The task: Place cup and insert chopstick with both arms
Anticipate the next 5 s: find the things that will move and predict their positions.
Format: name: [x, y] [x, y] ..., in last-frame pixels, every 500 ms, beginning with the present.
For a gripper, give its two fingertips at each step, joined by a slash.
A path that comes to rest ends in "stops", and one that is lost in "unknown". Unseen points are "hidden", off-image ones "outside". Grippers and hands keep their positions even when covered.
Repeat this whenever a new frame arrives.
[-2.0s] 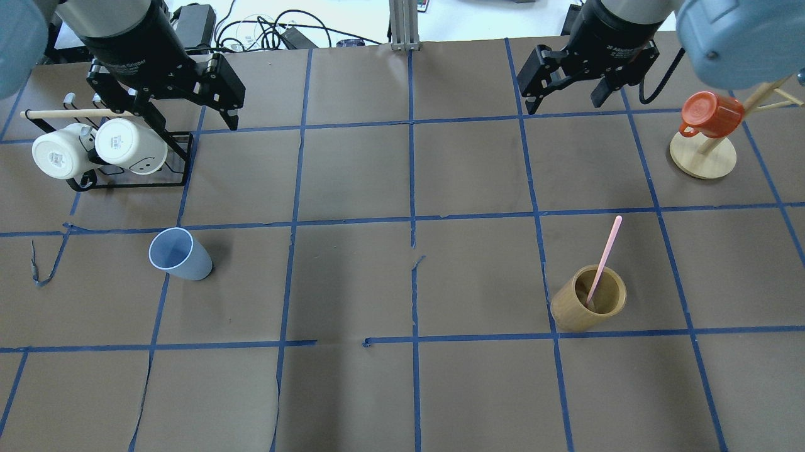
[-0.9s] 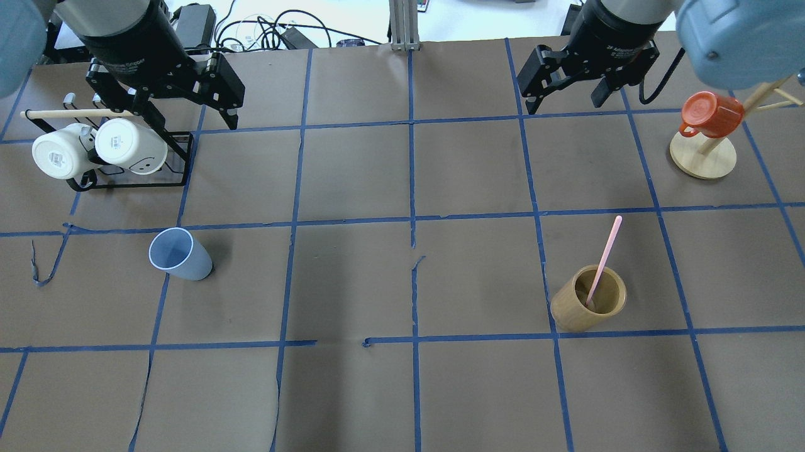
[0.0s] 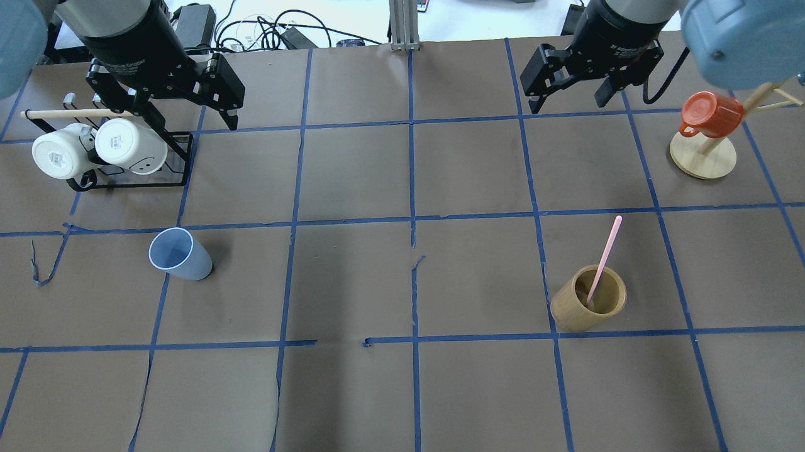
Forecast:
light blue cup: [181, 254] [181, 254] [181, 254] [181, 254] [181, 254] [181, 254] [181, 254] [181, 253] [185, 229] [258, 191] [350, 166]
pink chopstick: [602, 265] [602, 265] [602, 265] [602, 265] [602, 265] [602, 265] [602, 265] [606, 267] [594, 261] [600, 250] [621, 218]
robot's left gripper: [166, 129]/[233, 125] [165, 128]/[232, 125] [165, 129]/[232, 125] [164, 132]/[231, 129] [173, 180]/[231, 179] [165, 230]/[214, 233] [178, 251]/[219, 254] [196, 252]/[206, 253] [203, 225]/[206, 225] [276, 181]/[278, 181] [363, 159]/[366, 159]
robot's right gripper: [535, 108]/[596, 103] [546, 110]/[608, 103] [555, 119]/[620, 112] [561, 152]/[623, 147] [582, 204]/[640, 201] [587, 233]/[642, 231] [600, 238]/[623, 237] [606, 236]/[614, 236] [598, 228]/[603, 228] [606, 215]/[612, 215] [631, 172]/[638, 172]

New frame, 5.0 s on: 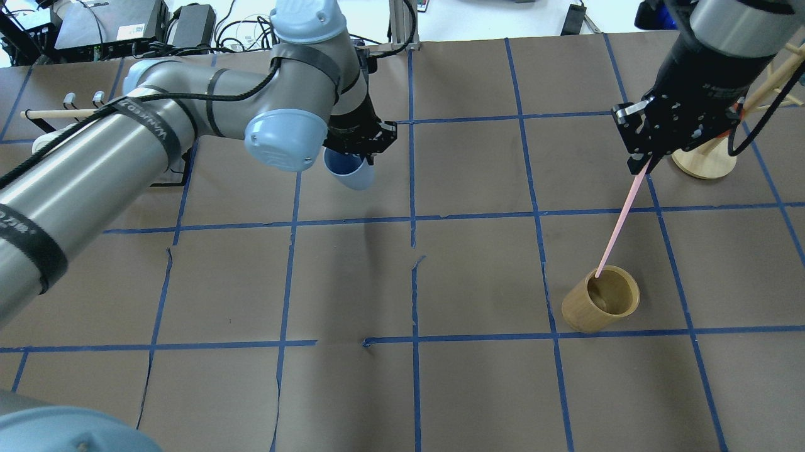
light blue cup: [350, 166] [389, 158] [405, 164] stops
pink chopstick: [621, 218] [604, 155] [581, 128] [548, 132] [501, 129] [457, 119] [425, 119] [421, 130] [424, 146] [425, 156] [425, 161]
robot's left gripper: [363, 159]/[366, 159] [409, 151]/[411, 151] [413, 159]/[423, 158] [386, 131]/[431, 130] [317, 111]/[372, 105] [225, 123]/[285, 119] [193, 133]/[255, 132] [195, 146]/[257, 144] stops
robot's right gripper: [631, 172]/[638, 172] [622, 106]/[629, 106] [598, 83]/[604, 84] [568, 88]/[574, 88] [512, 89]/[518, 90] [461, 89]/[466, 90] [433, 91]/[438, 92] [427, 101]/[432, 102] [427, 118]/[433, 119] [413, 109]/[445, 114] [425, 87]/[466, 91]

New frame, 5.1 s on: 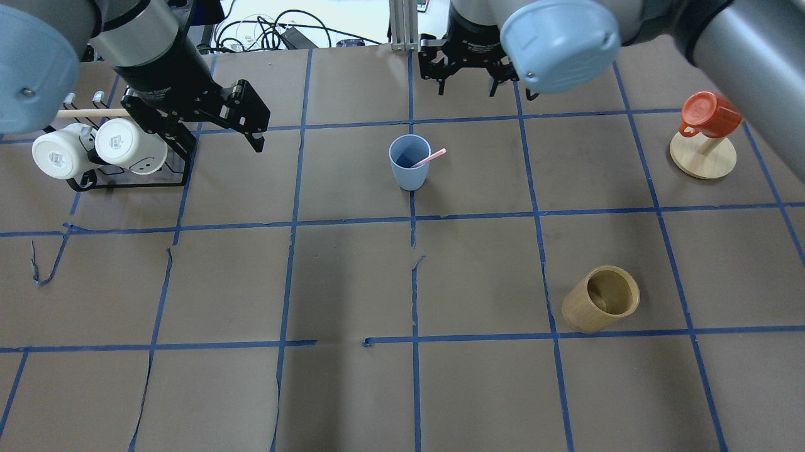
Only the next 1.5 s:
robot's right gripper: [446, 89]/[491, 91] [537, 116]/[596, 108] [572, 138]/[633, 132] [574, 127]/[643, 120]

